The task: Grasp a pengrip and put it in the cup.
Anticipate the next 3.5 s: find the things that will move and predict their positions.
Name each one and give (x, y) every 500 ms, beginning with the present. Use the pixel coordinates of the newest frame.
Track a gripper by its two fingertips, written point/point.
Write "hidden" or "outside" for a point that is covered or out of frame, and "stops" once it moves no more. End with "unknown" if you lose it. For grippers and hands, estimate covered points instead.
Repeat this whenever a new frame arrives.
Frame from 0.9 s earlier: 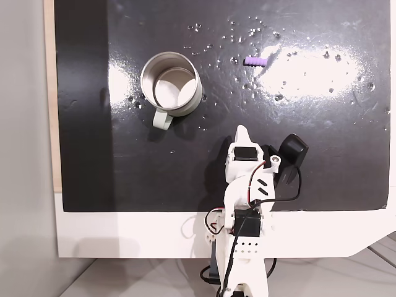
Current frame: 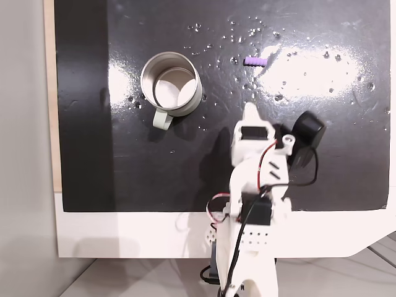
gripper: (252, 108)/(252, 108) (270, 73)/(274, 57) (259, 71)/(263, 55) (256, 68)/(258, 63) (266, 59)/(266, 59) (220, 42)/(220, 42) (159, 81)/(159, 81) (159, 90)/(156, 82)

